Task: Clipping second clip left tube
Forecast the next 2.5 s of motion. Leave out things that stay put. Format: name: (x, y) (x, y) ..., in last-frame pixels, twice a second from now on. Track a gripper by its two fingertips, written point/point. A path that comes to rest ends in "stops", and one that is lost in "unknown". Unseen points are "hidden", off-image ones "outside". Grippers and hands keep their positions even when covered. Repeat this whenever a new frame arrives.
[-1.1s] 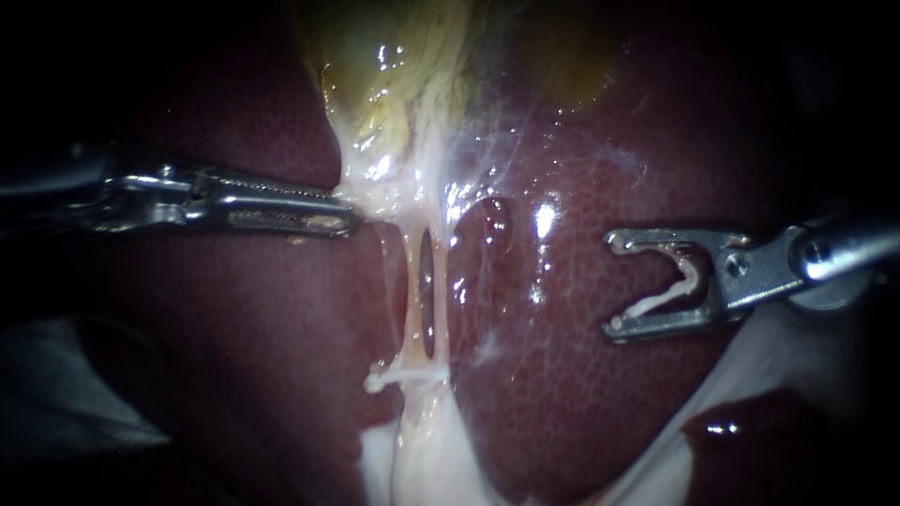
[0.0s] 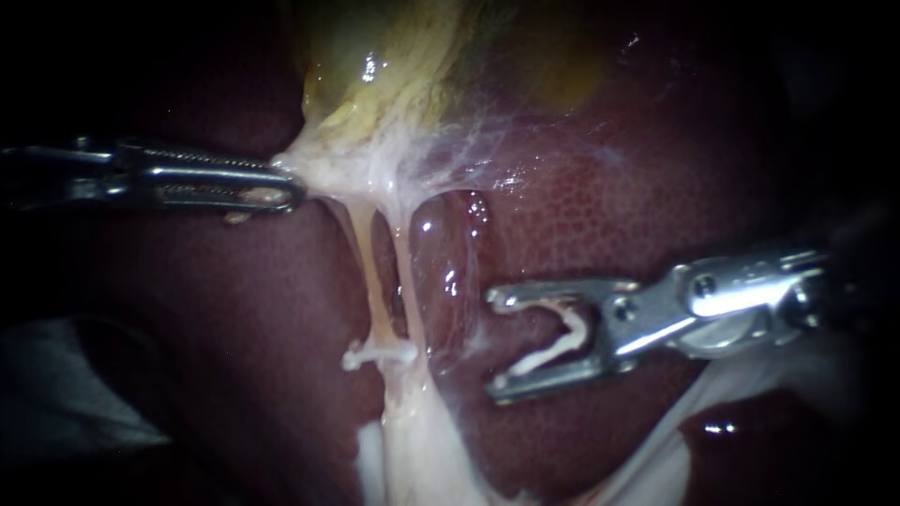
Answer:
white plastic surgical clip: (547, 337) (454, 333) (426, 336) (385, 347) (369, 368) (363, 368)
right gripper: (492, 298)/(494, 391) (405, 297)/(399, 380) (384, 302)/(379, 376) (335, 315)/(337, 390) (314, 345)/(323, 408) (308, 361)/(313, 394)

